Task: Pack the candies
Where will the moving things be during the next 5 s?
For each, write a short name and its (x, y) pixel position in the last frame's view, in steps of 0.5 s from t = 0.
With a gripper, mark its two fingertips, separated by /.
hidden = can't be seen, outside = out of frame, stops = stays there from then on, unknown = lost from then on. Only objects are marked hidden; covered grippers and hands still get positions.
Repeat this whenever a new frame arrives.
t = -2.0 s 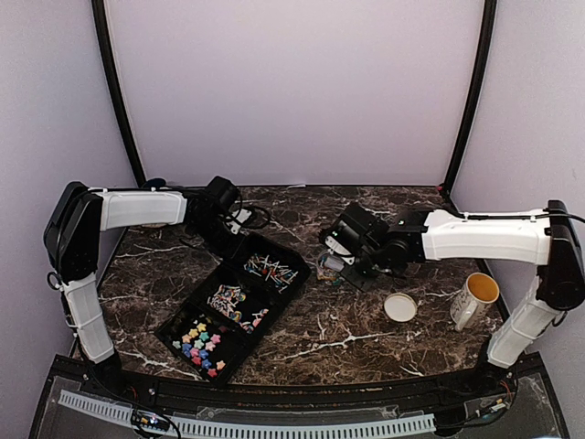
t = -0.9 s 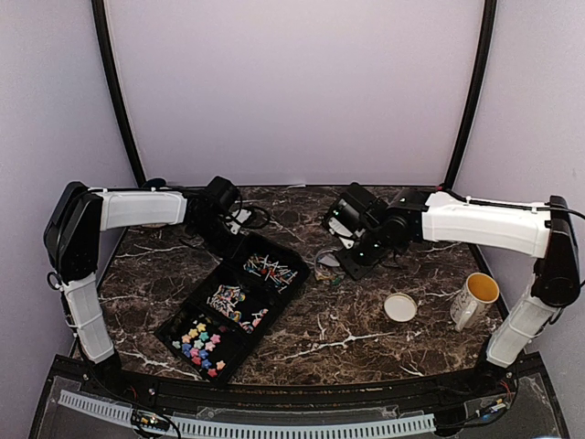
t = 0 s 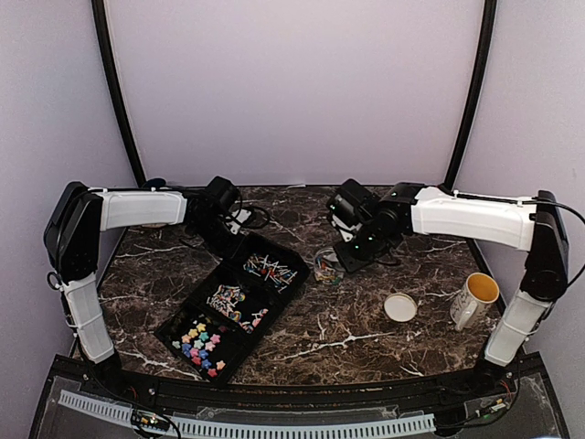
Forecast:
black three-compartment candy tray: (234, 305) (233, 305) (228, 291) (237, 282) (237, 282) (237, 282) (237, 282) (237, 282) (237, 281) (237, 274) (239, 261)
translucent scoop: (335, 259) (353, 220) (367, 231) (375, 229) (377, 232) (375, 232) (371, 233) stops
robot's left gripper: (242, 259)/(244, 259) (239, 258)/(242, 259) (235, 245)/(237, 246) (241, 230)/(252, 235) (227, 208)/(254, 215) (207, 238)/(243, 240) (202, 268)/(241, 259) (203, 288)/(237, 279) (210, 290)/(235, 284) (209, 281)/(224, 276) (208, 262)/(218, 259)
robot's right gripper: (348, 263)/(351, 261) (363, 230)/(366, 229) (375, 243)/(378, 242) (384, 242)/(387, 241) (386, 242)/(388, 241) (383, 243)/(386, 242) (379, 245)/(381, 244) stops

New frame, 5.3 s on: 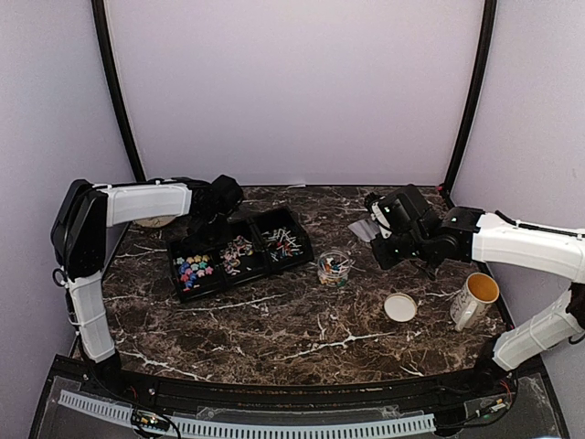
black three-compartment candy tray: (239, 253) (242, 238) (249, 230) stops
translucent scoop: (368, 231) (372, 232) (379, 226) (380, 218) (378, 220) (376, 220) stops
robot's left gripper: (209, 252)/(217, 249) (214, 237)/(221, 235) (221, 228)/(230, 224) (223, 235)/(244, 226) (211, 208)/(236, 193) (198, 234)/(230, 221) (209, 221)/(243, 217) (209, 220)/(241, 218) (213, 223)/(244, 222) (208, 218)/(240, 221) (208, 217)/(239, 221)
robot's right gripper: (378, 244)/(381, 242) (380, 243)/(383, 242) (389, 236)/(392, 235) (386, 224)/(389, 223) (383, 228)/(386, 227) (381, 230)/(383, 229) (377, 227)/(381, 226) (375, 228)/(382, 226) (379, 214)/(390, 211) (365, 233)/(383, 226) (368, 272)/(395, 260)

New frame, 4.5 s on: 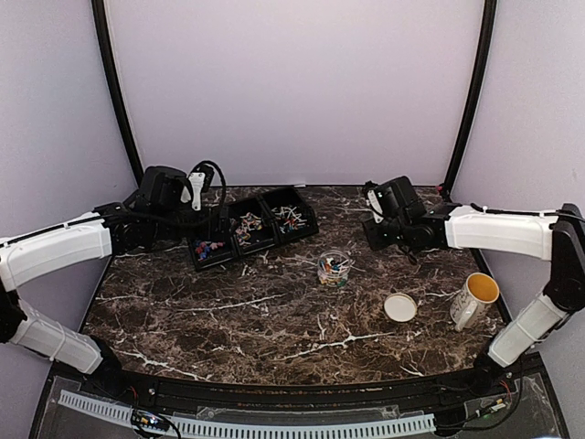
round jar lid: (400, 307) (400, 307) (400, 307) (400, 307) (400, 307) (400, 307) (400, 307) (389, 307) (357, 300) (325, 283) (299, 291)
robot's left gripper: (209, 218)/(240, 221) (207, 217)/(239, 221) (211, 219)/(242, 223) (212, 221)/(243, 224) (212, 223)/(243, 225) (213, 226)/(244, 228) (214, 226)/(244, 228) (214, 227)/(245, 229) (219, 221)/(248, 230) (245, 218)/(256, 247) (263, 218)/(267, 249)
robot's right gripper: (366, 230)/(382, 224) (367, 269)/(394, 258) (374, 298)/(395, 288) (377, 313)/(389, 307) (378, 316)/(387, 311) (382, 315)/(389, 310) (386, 315)/(389, 313) (383, 315)/(383, 314) (332, 304)/(332, 304) (313, 282)/(313, 282) (301, 277)/(301, 277)

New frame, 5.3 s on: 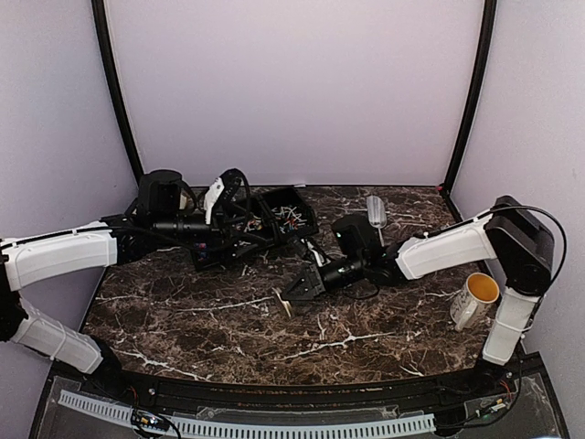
round jar lid: (283, 303) (268, 309) (264, 312) (261, 315) stops
robot's left gripper: (253, 218)/(264, 243) (242, 212)/(257, 234) (241, 215)/(257, 236) (240, 216)/(257, 237) (241, 216)/(257, 238) (239, 216)/(257, 237) (226, 207)/(250, 223) (202, 198)/(232, 212) (199, 199)/(230, 212) (199, 204)/(231, 216) (201, 206)/(232, 218)
robot's right gripper: (283, 297)/(283, 297) (265, 297)/(266, 297) (262, 299)/(263, 300) (264, 304)/(265, 305) (270, 304)/(272, 307) (269, 294)/(276, 298) (267, 294)/(279, 292) (260, 307)/(277, 290) (249, 320)/(268, 291) (245, 325)/(264, 296) (246, 327)/(264, 298)

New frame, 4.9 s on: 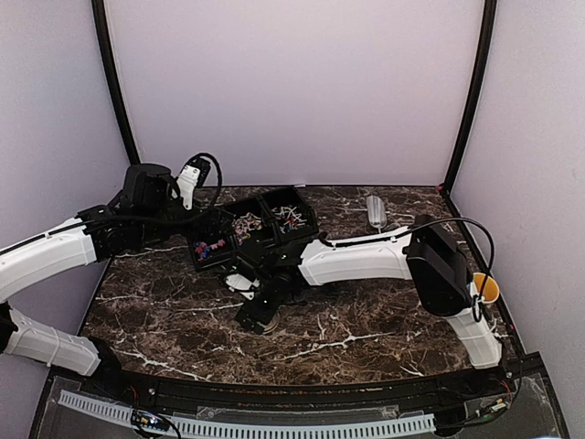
round jar lid: (261, 317) (263, 316) (265, 316) (265, 316) (267, 313) (280, 300) (313, 271) (332, 260) stops
robot's left gripper: (201, 206)/(232, 218) (201, 206)/(232, 218) (207, 211)/(238, 223) (208, 211)/(239, 222) (208, 210)/(239, 222) (209, 211)/(240, 222) (230, 223)/(258, 231) (249, 237)/(275, 244) (251, 239)/(278, 245) stops
robot's right gripper: (245, 327)/(263, 298) (255, 329)/(273, 300) (271, 334)/(290, 304) (257, 330)/(277, 301) (259, 326)/(277, 301) (271, 316)/(291, 291) (303, 282)/(327, 260) (323, 267)/(348, 249) stops

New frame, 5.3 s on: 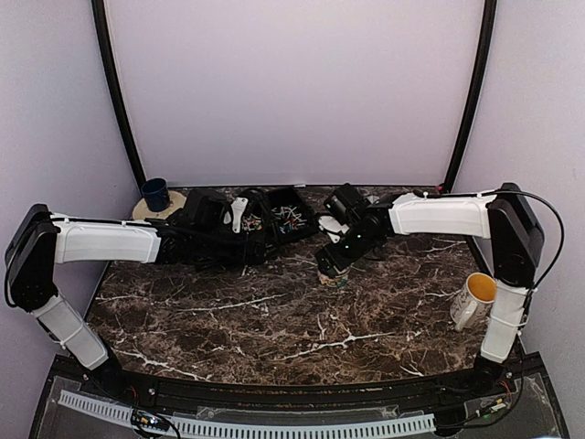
robot's left gripper: (252, 242)/(279, 248) (253, 243)/(279, 249) (255, 245)/(281, 251) (268, 253)/(289, 264) (286, 268)/(300, 287) (304, 270)/(314, 291) (317, 269)/(327, 293) (318, 265)/(331, 289) (319, 265)/(332, 289) (321, 266)/(333, 291) (325, 272)/(333, 297)
robot's right gripper: (322, 269)/(347, 252) (320, 270)/(346, 252) (320, 266)/(347, 248) (328, 242)/(357, 225) (349, 232)/(380, 219) (359, 234)/(390, 230) (345, 232)/(367, 238) (334, 239)/(352, 247) (323, 243)/(340, 249) (322, 253)/(340, 259) (322, 259)/(340, 264)

